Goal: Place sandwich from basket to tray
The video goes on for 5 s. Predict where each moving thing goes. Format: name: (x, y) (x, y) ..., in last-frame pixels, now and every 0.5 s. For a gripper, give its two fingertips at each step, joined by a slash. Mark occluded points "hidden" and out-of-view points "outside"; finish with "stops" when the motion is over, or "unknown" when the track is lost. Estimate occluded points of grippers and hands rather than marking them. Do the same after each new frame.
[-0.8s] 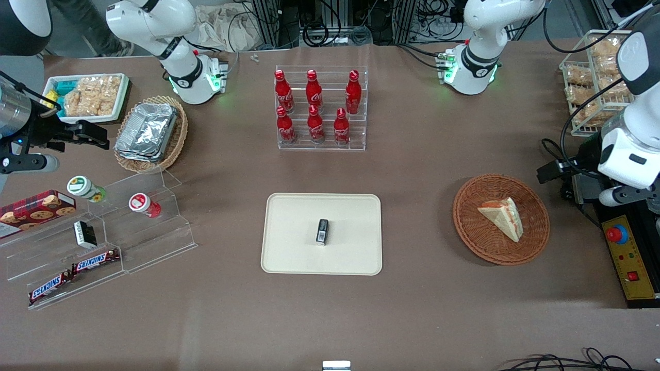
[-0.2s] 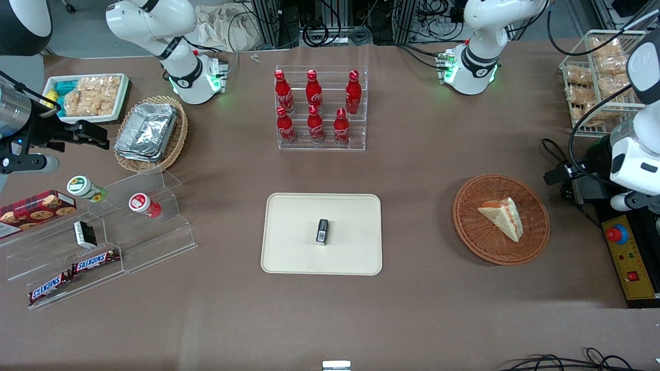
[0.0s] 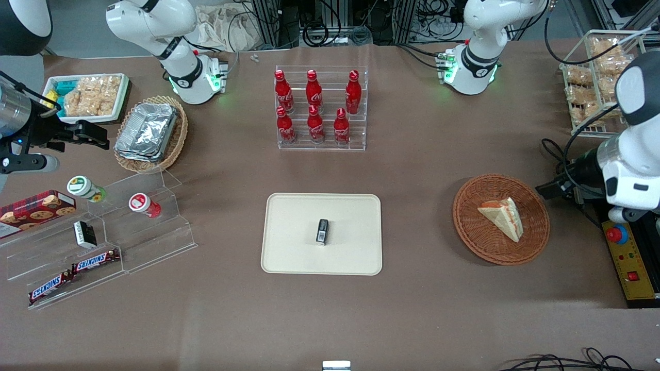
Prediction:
triangular sandwich: (503, 217) (503, 217) (503, 217) (503, 217) (503, 217) (507, 217) (530, 216) (533, 211) (442, 212) hidden hidden
gripper: (544, 197)/(571, 177) (525, 220)/(545, 198) (512, 223)/(530, 202) (504, 223)/(520, 203) (500, 222)/(516, 202) (499, 219)/(508, 207) (526, 213)/(534, 206) (532, 202)/(540, 200) (436, 200)/(444, 201) (380, 223)/(387, 224) (360, 231)/(366, 230)

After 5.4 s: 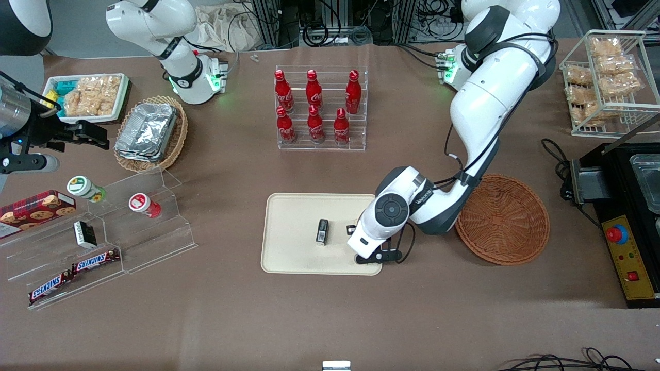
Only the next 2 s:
gripper: (362, 236)/(369, 236) (355, 242)/(383, 239) (398, 240)/(431, 233) (459, 197)/(497, 185) (519, 168)/(561, 159)

